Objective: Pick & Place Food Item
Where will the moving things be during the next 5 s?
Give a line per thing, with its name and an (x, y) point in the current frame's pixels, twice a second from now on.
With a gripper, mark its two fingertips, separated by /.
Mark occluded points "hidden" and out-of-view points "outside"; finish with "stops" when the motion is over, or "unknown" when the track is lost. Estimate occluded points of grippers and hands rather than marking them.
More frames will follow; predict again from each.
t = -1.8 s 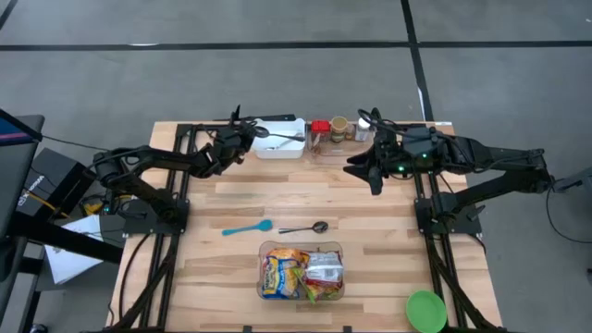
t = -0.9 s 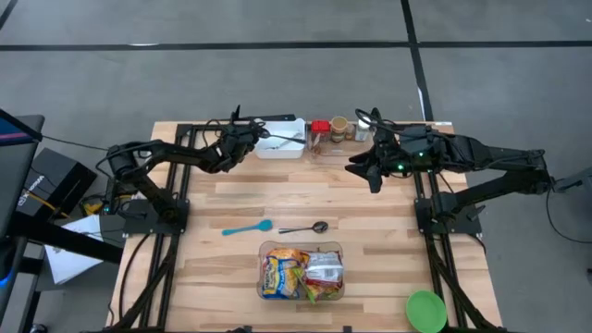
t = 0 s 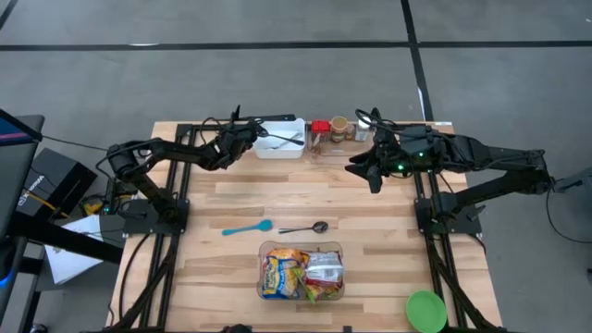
robot's left gripper: (255, 130)/(255, 130) (255, 131)/(256, 130) (254, 127)/(258, 121) (258, 113)/(262, 110) (273, 180)/(272, 187) (271, 217)/(268, 223) (272, 215)/(269, 223) (271, 217)/(269, 224) stops

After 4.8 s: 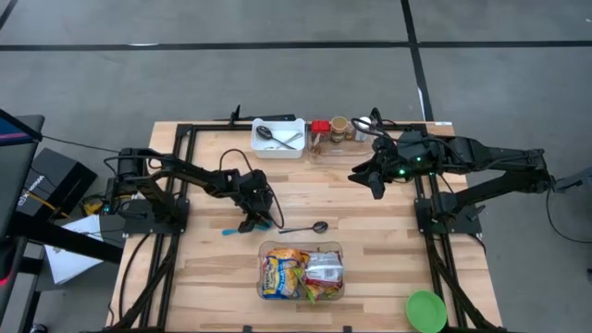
teal plastic spoon: (250, 228) (259, 201) (269, 175) (278, 140) stops
robot's left gripper: (270, 222)/(268, 227) (271, 219)/(271, 219) (280, 178)/(280, 178) (269, 123)/(269, 123) (256, 125)/(256, 125) (256, 124)/(256, 124) (258, 126)/(258, 126) (258, 126)/(258, 126) (256, 127)/(260, 123) (259, 119)/(264, 114) (253, 114)/(259, 113)
robot's right gripper: (348, 177)/(352, 171) (348, 177)/(352, 171) (349, 178)/(352, 171) (346, 177)/(350, 170) (341, 181)/(345, 174) (342, 177)/(346, 169) (342, 177)/(346, 169) (342, 176)/(346, 168) (342, 176)/(346, 168) (343, 177)/(346, 169) (355, 183)/(363, 180)

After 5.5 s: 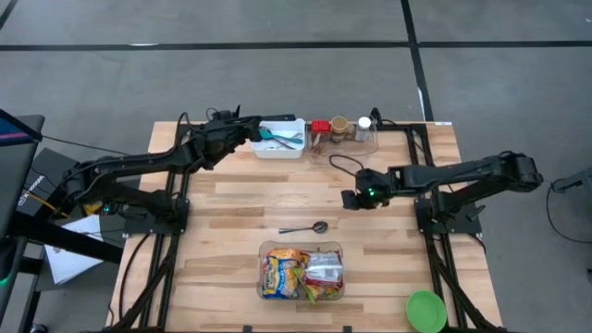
metal spoon: (306, 228) (306, 228) (306, 228) (306, 228) (304, 226) (303, 216) (300, 186) (285, 146) (278, 134) (272, 122) (281, 129)
robot's left gripper: (254, 117)/(260, 117) (254, 118)/(260, 118) (255, 119)/(261, 119) (255, 120)/(261, 120) (255, 120)/(261, 120) (255, 122)/(261, 122) (237, 118)/(244, 117) (229, 116)/(235, 116) (217, 114)/(224, 113) (206, 113)/(213, 111) (207, 113)/(213, 112)
robot's right gripper: (343, 206)/(351, 206) (326, 223)/(334, 222) (319, 230)/(326, 230) (320, 226)/(326, 226) (323, 224)/(323, 224) (321, 216)/(321, 216) (323, 189)/(323, 189) (305, 150)/(305, 150) (296, 129)/(296, 129) (290, 123)/(290, 123) (302, 128)/(302, 128)

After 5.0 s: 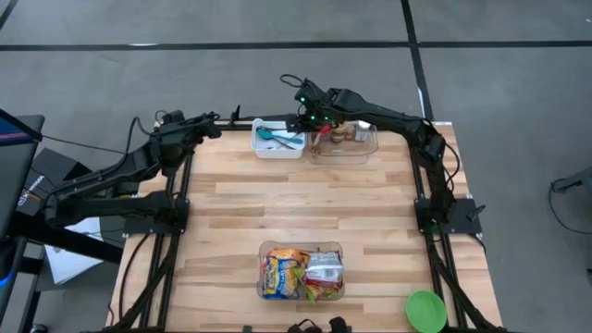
metal spoon: (281, 129) (281, 131) (279, 136) (278, 142) stops
robot's left gripper: (207, 113)/(213, 112) (207, 114)/(214, 112) (207, 114)/(214, 112) (207, 114)/(214, 112) (207, 114)/(214, 113) (207, 114)/(214, 113) (207, 114)/(214, 113) (207, 114)/(214, 113) (224, 122)/(230, 125) (245, 158)/(245, 165) (245, 162)/(245, 163)
robot's right gripper: (302, 128)/(302, 128) (302, 130)/(302, 130) (298, 128)/(298, 128) (294, 132)/(294, 132) (290, 127)/(290, 127) (286, 135)/(286, 135) (285, 136)/(286, 135) (283, 137)/(287, 133) (285, 127)/(290, 122) (290, 149)/(290, 148) (306, 160)/(306, 160)

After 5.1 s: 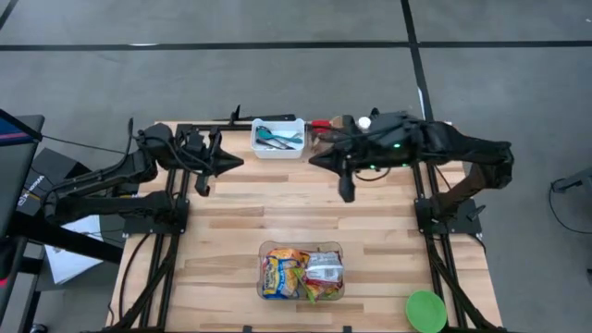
robot's left gripper: (244, 162)/(244, 163) (245, 159)/(245, 159) (245, 157)/(245, 157) (248, 150)/(248, 150) (247, 161)/(247, 161) (246, 186)/(246, 186) (238, 191)/(238, 191) (235, 195)/(235, 195) stops
robot's right gripper: (309, 160)/(309, 160) (363, 144)/(363, 144) (396, 131)/(396, 131) (397, 171)/(397, 171) (404, 181)/(404, 181) (407, 174)/(407, 174) (407, 172)/(407, 172) (407, 169)/(407, 169) (407, 169)/(407, 169) (402, 173)/(402, 173) (400, 176)/(400, 176)

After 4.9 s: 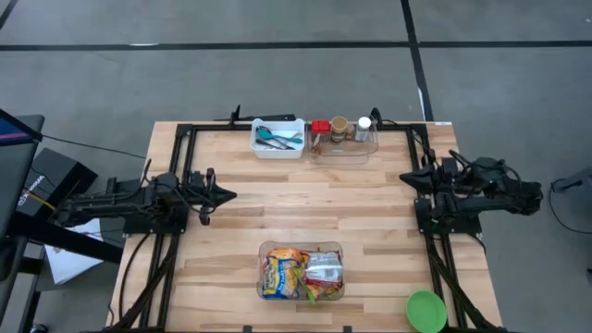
robot's right gripper: (400, 176)/(400, 176) (398, 176)/(398, 176) (380, 193)/(380, 193) (371, 199)/(371, 199) stops

